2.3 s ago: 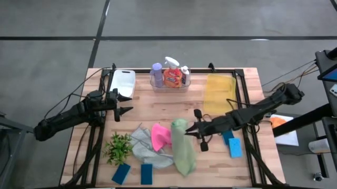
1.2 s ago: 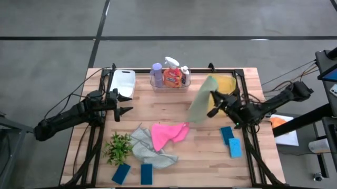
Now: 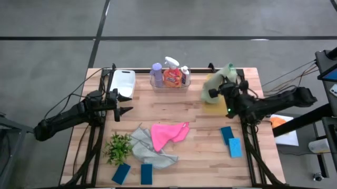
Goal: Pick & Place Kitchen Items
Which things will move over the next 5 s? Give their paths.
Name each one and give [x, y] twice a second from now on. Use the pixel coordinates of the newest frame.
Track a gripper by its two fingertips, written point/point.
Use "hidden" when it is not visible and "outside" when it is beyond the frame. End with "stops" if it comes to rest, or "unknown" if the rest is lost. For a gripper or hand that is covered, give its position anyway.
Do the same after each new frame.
green cloth: [217, 84] [217, 87] [214, 90] [213, 91] [212, 92] stops
pink cloth: [168, 134] [168, 134] [168, 134] [168, 134] [168, 134] [168, 134] [168, 134] [168, 134] [168, 134] [165, 133] [164, 129]
robot's right gripper: [223, 75]/[223, 75] [205, 89]/[205, 89] [203, 97]/[203, 97] [203, 96]/[203, 96] [201, 97]/[208, 92] [197, 106]/[201, 98] [179, 121]/[181, 112] [169, 136]/[168, 127] [168, 137]/[168, 130] [166, 134]/[166, 134] [168, 131]/[168, 131]

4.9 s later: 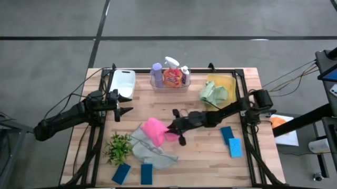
pink cloth: [158, 131] [178, 121] [195, 95] [215, 83] [219, 86] [220, 87] [222, 88] [225, 91] stops
robot's right gripper: [163, 131]/[163, 131] [182, 123]/[182, 123] [196, 95]/[196, 95] [216, 83]/[216, 83] [220, 87]/[220, 87] [218, 89]/[223, 88] [212, 87]/[222, 83] [184, 118]/[186, 109] [167, 154]/[165, 144] [158, 162]/[156, 151] [158, 157]/[157, 154]

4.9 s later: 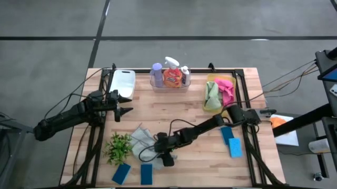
grey cloth: [149, 150] [149, 148] [153, 143] [163, 140] [176, 129] [187, 110] [202, 99] [217, 88] [218, 89] stops
robot's right gripper: [158, 158]/[157, 153] [158, 154]/[158, 154] [158, 142]/[158, 142] [166, 136]/[166, 135] [179, 125]/[179, 125] [191, 107]/[191, 107] [205, 91]/[205, 91] [223, 81]/[223, 81] [221, 82]/[221, 82] [222, 85]/[222, 85] [221, 91]/[221, 91]

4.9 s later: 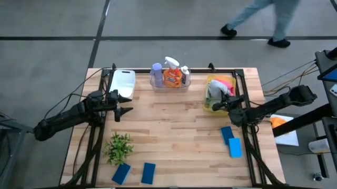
grey cloth: [218, 90] [217, 91] [215, 91] [211, 92] [209, 94] stops
robot's right gripper: [221, 91]/[221, 91] [218, 92]/[221, 91] [205, 94]/[215, 88] [190, 99]/[199, 90] [182, 106]/[189, 97] [208, 90]/[219, 83] [216, 91]/[226, 84] [209, 103]/[217, 94] [198, 111]/[202, 101] [194, 108]/[196, 98] [194, 104]/[195, 99]

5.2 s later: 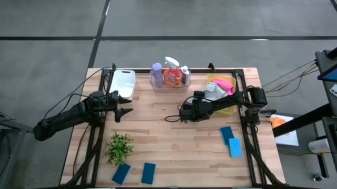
grey cloth: [209, 96] [212, 94] [216, 97] stops
robot's right gripper: [194, 102]/[194, 101] [202, 90]/[202, 90] [224, 84]/[224, 84] [219, 96]/[219, 96] [219, 97]/[220, 97] [217, 96]/[224, 91] [207, 93]/[213, 87] [186, 107]/[188, 98] [179, 119]/[181, 109] [179, 123]/[180, 113] [198, 128]/[200, 119]

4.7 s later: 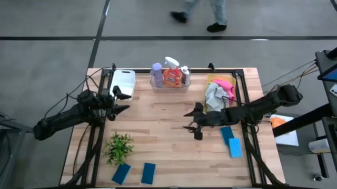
light blue sponge: [235, 148] [235, 148] [235, 148] [235, 148] [234, 149] hidden [204, 143] [203, 145] [203, 145] [195, 138] [185, 121]
dark blue sponge: [227, 135] [227, 135] [227, 135] [227, 135] [223, 135] [210, 133] [205, 131] [206, 131] [206, 131] hidden hidden
robot's right gripper: [183, 127]/[183, 117] [208, 131]/[211, 122] [225, 143]/[229, 134] [233, 146]/[236, 137] [224, 146]/[225, 137] [200, 141]/[202, 131] [192, 142]/[192, 132] [205, 144]/[206, 135] [205, 140]/[205, 138] [202, 140]/[202, 140] [192, 111]/[192, 111]

